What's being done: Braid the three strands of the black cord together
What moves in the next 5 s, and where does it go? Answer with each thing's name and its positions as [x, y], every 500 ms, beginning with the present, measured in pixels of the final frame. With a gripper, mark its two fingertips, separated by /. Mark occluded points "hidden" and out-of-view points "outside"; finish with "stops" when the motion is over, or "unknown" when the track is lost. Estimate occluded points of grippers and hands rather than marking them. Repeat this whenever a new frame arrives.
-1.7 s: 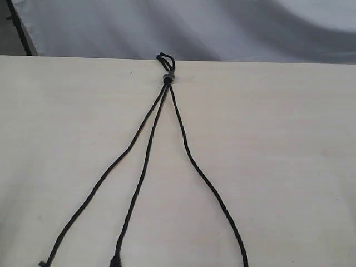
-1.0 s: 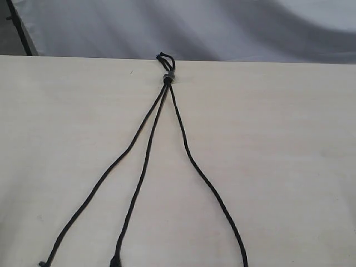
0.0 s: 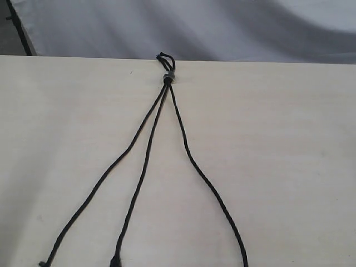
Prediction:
black three-strand cord: [148, 171] [148, 171] [148, 171] [152, 170] [162, 162] [173, 153] [179, 156] [182, 160] stops
robot's left gripper: outside outside outside outside outside outside outside outside [22, 131]/[22, 131] [163, 152]/[174, 157] [201, 169]/[231, 182]
robot's right gripper: outside [261, 120]/[261, 120] [123, 207]/[150, 191] [130, 209]/[135, 207] [164, 150]/[165, 149] [262, 93]/[264, 92] [276, 145]/[277, 144] [271, 156]/[285, 154] [274, 98]/[289, 97] [310, 44]/[310, 44] [355, 48]/outside

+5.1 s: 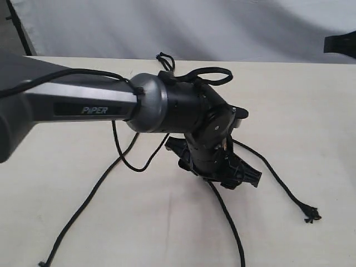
black three-strand cord: [183, 162] [172, 159] [156, 151] [144, 149] [151, 164] [159, 166] [147, 163] [145, 166] [143, 169] [144, 165] [145, 162]
robot's left gripper: [204, 171]/[233, 184] [210, 192]/[212, 194] [171, 147]/[172, 148] [76, 144]/[77, 145] [91, 176]/[93, 176] [145, 195]/[146, 195] [85, 166]/[86, 167] [63, 160]/[92, 170] [40, 121]/[42, 121] [43, 115]/[43, 115] [43, 115]/[43, 115]
robot's right gripper: [355, 48]/outside [355, 49]/[355, 49] [355, 48]/[355, 48] [346, 53]/[347, 53] [336, 58]/[337, 58] [336, 57]/[336, 57] [336, 57]/[336, 57] [322, 65]/[323, 65] [181, 148]/[185, 146] [135, 223]/[157, 209] [143, 193]/[144, 192]

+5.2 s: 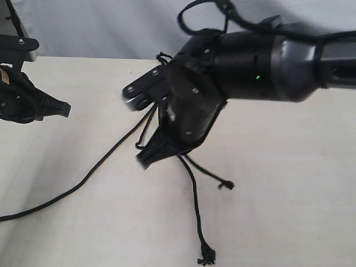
black three-strand cord: [146, 160] [156, 162] [156, 164] [159, 164] [159, 164] [159, 164] [152, 160] [141, 156] [130, 162] [141, 175] [139, 177]
robot's left gripper: [43, 115]/[43, 115] [43, 115]/[43, 116] [46, 118]/[46, 118] [75, 130]/[76, 130] [167, 177]/[190, 190] [196, 193]/[220, 203] [193, 204]/[194, 205] [115, 153]/[116, 154] [77, 168]/[78, 168] [119, 195]/[120, 196] [83, 179]/[84, 180]
robot's right gripper: [178, 151]/[179, 150] [251, 160]/[252, 159] [254, 168]/[257, 168] [247, 147]/[276, 139] [306, 67]/[344, 65] [296, 64]/[332, 63] [295, 63]/[331, 62] [295, 62]/[330, 61] [293, 59]/[328, 58] stops

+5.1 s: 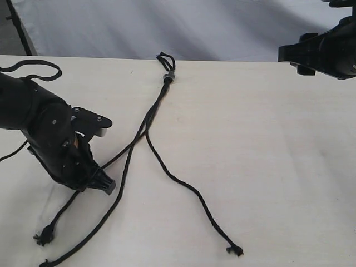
black three-strand cord: [139, 177] [164, 180] [154, 170] [153, 171] [152, 172] [156, 171] [159, 169] [163, 167] [165, 174] [160, 181] [164, 178]
robot's left gripper: [87, 191]/[88, 191] [154, 215]/[155, 216] [100, 169]/[100, 170] [89, 166]/[102, 178] [27, 114]/[69, 132] [15, 108]/[59, 120] [17, 107]/[61, 118] [18, 108]/[62, 119] [19, 109]/[63, 120] [21, 110]/[64, 121] [23, 111]/[66, 121]
robot's right gripper: [292, 59]/[328, 58] [292, 59]/[327, 58] [291, 58]/[326, 57] [289, 58]/[323, 59] [224, 102]/[257, 99] [140, 196]/[169, 181] [148, 209]/[159, 203] [184, 145]/[185, 144] [209, 169]/[210, 168] [202, 168]/[203, 167] [210, 182]/[225, 164]

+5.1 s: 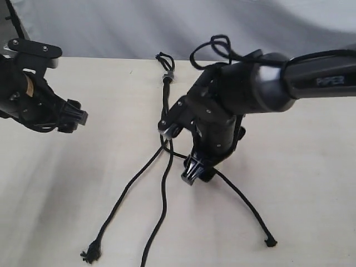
black three-strand cord: [165, 177] [165, 177] [166, 177] [154, 180] [147, 174] [144, 171] [138, 171] [143, 177] [147, 180] stops
robot's left gripper: [36, 114]/[77, 125] [144, 197]/[176, 229] [164, 226]/[174, 238] [157, 227]/[157, 228] [123, 189]/[123, 190] [108, 181]/[108, 182] [89, 178]/[89, 179] [115, 217]/[115, 218] [117, 195]/[118, 196] [98, 191]/[108, 200] [59, 144]/[87, 155]
robot's right gripper: [203, 178]/[224, 150] [254, 93]/[293, 75] [243, 83]/[281, 66] [242, 82]/[280, 65] [242, 82]/[280, 65] [242, 83]/[280, 66] [242, 83]/[280, 66] [241, 83]/[280, 66] [241, 83]/[280, 66] [241, 82]/[279, 65] [175, 156]/[208, 137]

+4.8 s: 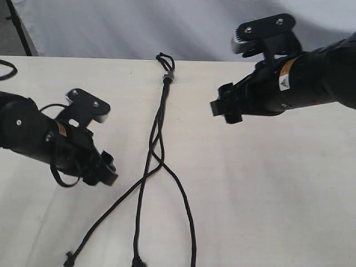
black three-strand cord: [147, 182] [148, 182] [148, 181] [151, 179] [159, 171] [156, 174] [148, 175] [151, 176] stops
robot's left gripper: [90, 159]/[114, 177] [53, 149]/[81, 159] [53, 149]/[81, 159] [53, 149]/[81, 159] [53, 149]/[81, 159] [53, 148]/[81, 159] [53, 148]/[81, 159] [53, 148]/[81, 159] [53, 149]/[81, 159] [96, 189]/[120, 210] [143, 230]/[167, 262]
robot's right gripper: [219, 108]/[259, 95] [143, 227]/[159, 213] [119, 250]/[152, 228] [146, 228]/[147, 228] [197, 171]/[198, 170] [186, 206]/[186, 205] [156, 214]/[157, 213] [197, 196]/[198, 196] [189, 200]/[213, 180] [232, 96]/[265, 78] [289, 77]/[327, 68]

